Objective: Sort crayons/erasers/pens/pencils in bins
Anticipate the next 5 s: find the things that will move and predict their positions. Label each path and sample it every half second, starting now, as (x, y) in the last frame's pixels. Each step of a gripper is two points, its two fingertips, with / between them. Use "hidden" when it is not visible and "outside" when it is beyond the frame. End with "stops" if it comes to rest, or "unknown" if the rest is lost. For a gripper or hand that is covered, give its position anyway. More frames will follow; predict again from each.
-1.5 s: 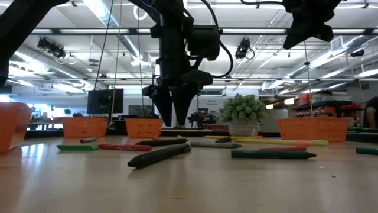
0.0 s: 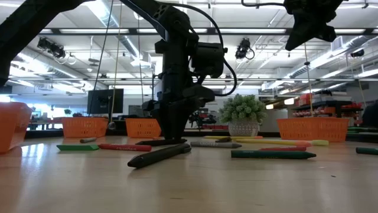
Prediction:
black pen: (162, 142) (182, 114) (203, 87) (220, 50) (237, 11) (243, 1) (245, 1) (245, 1) (255, 20) (269, 61) (282, 98)
robot's left gripper: (169, 145)/(176, 144) (174, 142)/(176, 141) (213, 92)/(215, 90) (229, 37)/(231, 35) (241, 5)/(242, 2) outside outside outside (204, 14)/(205, 12) outside outside
robot's right gripper: (287, 51)/(288, 51) (288, 51)/(288, 51) (284, 9)/(284, 10) outside outside outside/(249, 7) outside/(244, 8) (243, 4)/(244, 6) (248, 15)/(250, 17) (271, 80)/(274, 81) (283, 99)/(286, 100)

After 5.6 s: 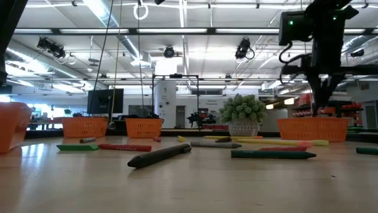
robot's left gripper: outside outside outside outside outside outside outside (181, 1)/(181, 0) (169, 0)/outside stops
robot's right gripper: (320, 108)/(323, 108) (313, 120)/(317, 120) (313, 126)/(316, 126) (312, 130)/(316, 130) (308, 129)/(312, 130) (304, 128)/(315, 130) (273, 106)/(282, 109) (232, 98)/(241, 102) (227, 127)/(238, 130) (222, 133)/(230, 136) (222, 141)/(231, 143)

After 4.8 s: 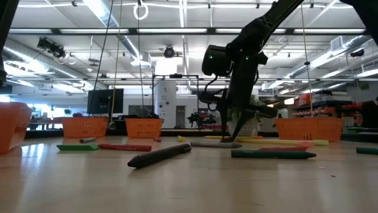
dark gray pen: (226, 140) (229, 140) (230, 137) (242, 121) (289, 94) (309, 109) (309, 117) hidden hidden hidden hidden
robot's left gripper: outside outside outside (165, 1)/(165, 0) (165, 1)/(165, 1) (161, 3)/(161, 3) (160, 4)/(160, 3) (159, 4)/(160, 3) (159, 4)/(160, 3) (157, 5)/(157, 4) (157, 5)/(157, 4)
robot's right gripper: (223, 139)/(231, 142) (223, 142)/(232, 144) (227, 143)/(231, 144) (231, 116)/(234, 117) (294, 86)/(298, 86) (307, 115)/(311, 115) (308, 118)/(312, 118) (309, 119)/(313, 119) (314, 126)/(318, 126) (311, 129)/(315, 130) (304, 128)/(316, 129)

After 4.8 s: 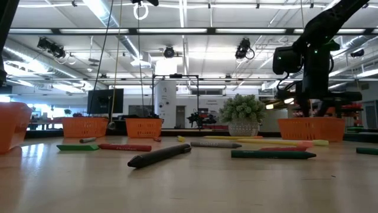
robot's left gripper: (156, 5)/(157, 4) (160, 12)/(160, 11) (172, 34)/(178, 28) (174, 68)/(181, 66) (163, 87)/(171, 87) (149, 110)/(162, 109) (152, 119)/(163, 118) (152, 125)/(163, 124) (150, 131)/(161, 131) (152, 138)/(164, 138) (153, 138)/(162, 138)
robot's right gripper: (309, 129)/(316, 130) (284, 112)/(296, 114) (269, 68)/(279, 72) (288, 48)/(294, 53) (304, 32)/(309, 38) (304, 34)/(308, 39) (287, 41)/(293, 45) (280, 43)/(286, 48) stops

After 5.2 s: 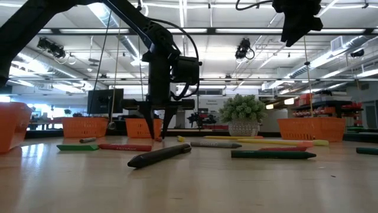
small red crayon: (158, 140) (157, 140) (156, 140) (157, 138) (162, 128) (171, 106) (155, 102) (143, 118) hidden hidden hidden
robot's left gripper: (153, 139)/(163, 139) (152, 140)/(161, 140) (153, 140)/(159, 140) (154, 140)/(158, 140) (165, 132)/(169, 131) (170, 106)/(173, 106) (156, 103)/(158, 103) (142, 118)/(144, 118) (144, 129)/(146, 129) (148, 131)/(151, 131) (143, 116)/(152, 116)
robot's right gripper: (283, 42)/(288, 47) (283, 43)/(287, 47) (283, 43)/(287, 47) (283, 42)/(287, 47) (283, 44)/(286, 49) (281, 49)/(287, 52) (281, 50)/(287, 53) (281, 50)/(288, 54) (277, 49)/(285, 53) stops

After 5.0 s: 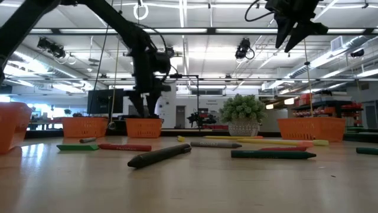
gray crayon: (88, 140) (88, 140) (88, 140) (88, 140) (88, 140) (88, 140) (88, 140) (87, 140) (95, 140) (105, 140) (111, 140)
robot's left gripper: (143, 116)/(152, 116) (138, 101)/(148, 101) (89, 115)/(102, 115) (82, 126)/(95, 127) (82, 135)/(94, 136) (85, 140)/(96, 141) (85, 142)/(94, 142) (86, 142)/(92, 142) (101, 136)/(104, 136) (106, 131)/(110, 130) (113, 130)/(122, 129)
robot's right gripper: (277, 49)/(286, 53) (278, 49)/(285, 53) (278, 47)/(284, 51) (278, 54)/(285, 58) (281, 58)/(288, 62) stops

